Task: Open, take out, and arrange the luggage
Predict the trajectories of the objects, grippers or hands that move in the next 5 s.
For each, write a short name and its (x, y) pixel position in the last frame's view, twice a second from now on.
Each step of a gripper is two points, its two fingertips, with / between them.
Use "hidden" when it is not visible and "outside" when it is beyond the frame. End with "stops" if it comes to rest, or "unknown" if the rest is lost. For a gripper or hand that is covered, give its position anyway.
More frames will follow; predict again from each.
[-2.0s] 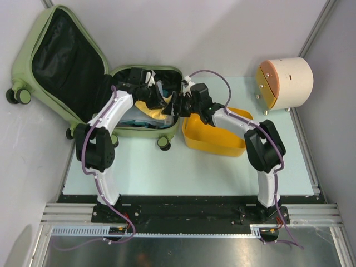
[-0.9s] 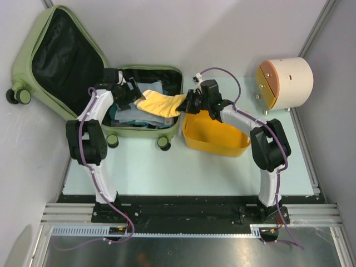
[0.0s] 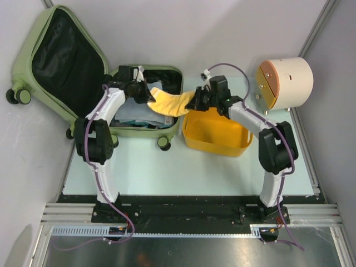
yellow towel: (171, 103) (205, 111) (214, 125) (215, 133) stops
grey-blue cloth: (141, 103) (141, 103) (141, 103) (141, 103) (142, 103) (144, 103) (144, 102) (145, 100) (147, 103) (151, 105) (154, 108)
robot's left gripper: (155, 101)/(155, 101) (194, 105)/(194, 105) (203, 125)/(204, 126) (191, 111)/(204, 118) (137, 100)/(150, 109) (145, 111)/(151, 124) (149, 113)/(149, 114) (150, 104)/(150, 104) (156, 100)/(156, 100) (163, 105)/(163, 105) (164, 105)/(172, 109)
robot's right gripper: (187, 107)/(187, 107) (225, 109)/(225, 109) (233, 127)/(233, 127) (227, 136)/(235, 135) (220, 119)/(235, 117) (201, 112)/(215, 108) (195, 106)/(208, 103) (182, 104)/(194, 103) (165, 101)/(175, 105) (161, 96)/(171, 102) (172, 100)/(172, 100)

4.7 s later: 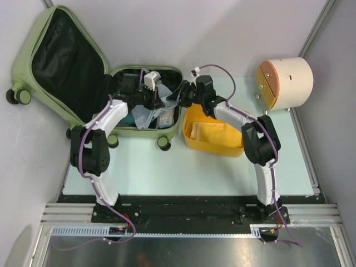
grey-blue cloth: (152, 106) (156, 110) (158, 112) (161, 112) (165, 111) (167, 112) (171, 112) (188, 112) (193, 112) (196, 112) (206, 117)
robot's left gripper: (165, 105)/(165, 105) (163, 106)/(173, 114) (163, 110)/(166, 113) (168, 111)/(168, 111) (176, 107)/(176, 107) (180, 105)/(180, 105) (172, 94)/(185, 101) (162, 98)/(175, 101) (173, 105)/(183, 104) (182, 108)/(183, 108) (195, 111)/(197, 112)
robot's right gripper: (167, 99)/(171, 101) (173, 100)/(173, 100) (173, 100)/(174, 100) (170, 94)/(180, 101) (168, 97)/(179, 105) (174, 96)/(181, 102) (188, 104)/(189, 104) (212, 109)/(212, 110) (214, 109)/(214, 110) (212, 109)/(213, 109) (224, 110)/(225, 111)

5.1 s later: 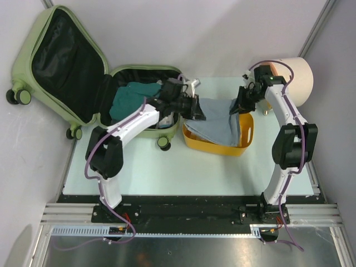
grey-blue cloth: (214, 121) (217, 128) stops
robot's left gripper: (203, 117)/(204, 118) (203, 129)/(205, 130) (196, 115)/(210, 120) (140, 87)/(157, 92) (132, 112)/(145, 120) (141, 112)/(145, 116) (140, 102)/(140, 102) (139, 101)/(139, 101) (142, 106)/(142, 106) (131, 100)/(142, 105) (120, 96)/(132, 101)
robot's right gripper: (232, 114)/(233, 114) (233, 123)/(234, 123) (225, 118)/(238, 117) (211, 102)/(224, 101) (182, 99)/(193, 98) (171, 99)/(182, 99) (156, 107)/(166, 106) (147, 103)/(158, 106) (142, 102)/(152, 106) (147, 101)/(147, 101) (148, 88)/(148, 88)

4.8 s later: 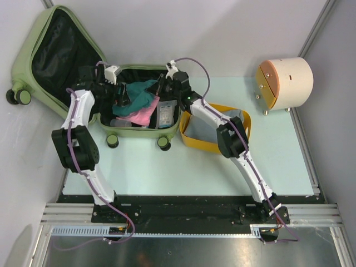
teal garment: (135, 97) (137, 93) (139, 89) (144, 82) (164, 83) (195, 101) (213, 115) (216, 120) (215, 122) stops
robot's left gripper: (119, 98)/(132, 102) (121, 101)/(134, 107) (125, 90)/(129, 93) (128, 79)/(128, 79) (142, 72)/(142, 72) (181, 94)/(181, 94) (201, 106)/(201, 106) (205, 128)/(205, 128) (194, 116)/(199, 131) (198, 100)/(204, 116) (199, 119)/(205, 134)
robot's right gripper: (147, 90)/(147, 90) (149, 85)/(149, 85) (149, 83)/(149, 83) (150, 73)/(150, 73) (165, 65)/(165, 65) (202, 85)/(202, 85) (220, 102)/(220, 102) (222, 118)/(222, 118) (228, 122)/(236, 120) (216, 117)/(224, 109) (222, 133)/(231, 122)

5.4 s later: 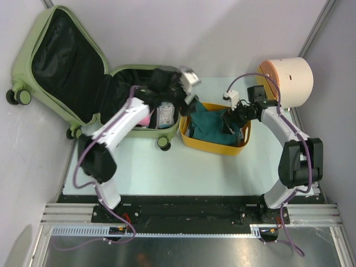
pink towel: (139, 106) (139, 106) (139, 105) (139, 103) (140, 103) (140, 103) (139, 103) (162, 99) (186, 115) (191, 122) (191, 122)
robot's left gripper: (186, 95)/(196, 110) (133, 103)/(145, 112) (136, 107)/(143, 115) (135, 78)/(150, 85) (144, 93)/(159, 96) (147, 94)/(158, 97) (153, 94)/(153, 94) (163, 75)/(163, 75) (206, 111)/(206, 111) (208, 118)/(208, 118) (208, 122)/(208, 122)
robot's right gripper: (222, 132)/(232, 121) (216, 112)/(229, 102) (214, 110)/(227, 103) (216, 107)/(229, 100) (217, 106)/(230, 100) (216, 107)/(229, 102) (217, 107)/(230, 102) (220, 104)/(231, 103) (219, 104)/(229, 111) (208, 109)/(217, 120) (201, 105)/(208, 115)

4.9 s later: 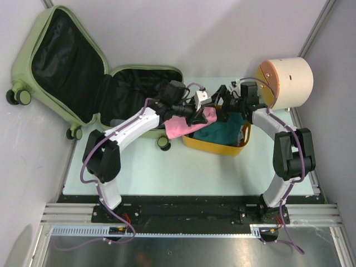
grey-blue cloth: (214, 128) hidden hidden hidden hidden hidden hidden hidden hidden (245, 140) (254, 146)
teal garment: (216, 124) (216, 125) (216, 126) (216, 126) (216, 126) (216, 126) (216, 126) (216, 126) (226, 129) (245, 137) (253, 143)
pink towel: (190, 122) (204, 120) (216, 121) (221, 126) (221, 126) (222, 126) (222, 126) (222, 126) (234, 130) (254, 138) (265, 145)
yellow plastic basket: (215, 129) (215, 129) (215, 129) (215, 129) (215, 129) (215, 129) (215, 129) (215, 129) (227, 132) (247, 140) (256, 146)
robot's left gripper: (208, 122)/(208, 122) (179, 109)/(188, 121) (163, 112)/(174, 121) (146, 101)/(160, 107) (124, 114)/(139, 121) (124, 116)/(135, 123) (131, 100)/(143, 107) (151, 104)/(161, 114) (149, 106)/(159, 115) stops
robot's right gripper: (202, 105)/(209, 115) (212, 110)/(213, 111) (239, 122)/(239, 122) (240, 112)/(252, 116) (218, 125)/(230, 121) (217, 132)/(228, 127) (218, 129)/(230, 125) (238, 122)/(250, 119) (247, 129)/(251, 129) (283, 141)/(284, 141) (270, 138)/(283, 126)

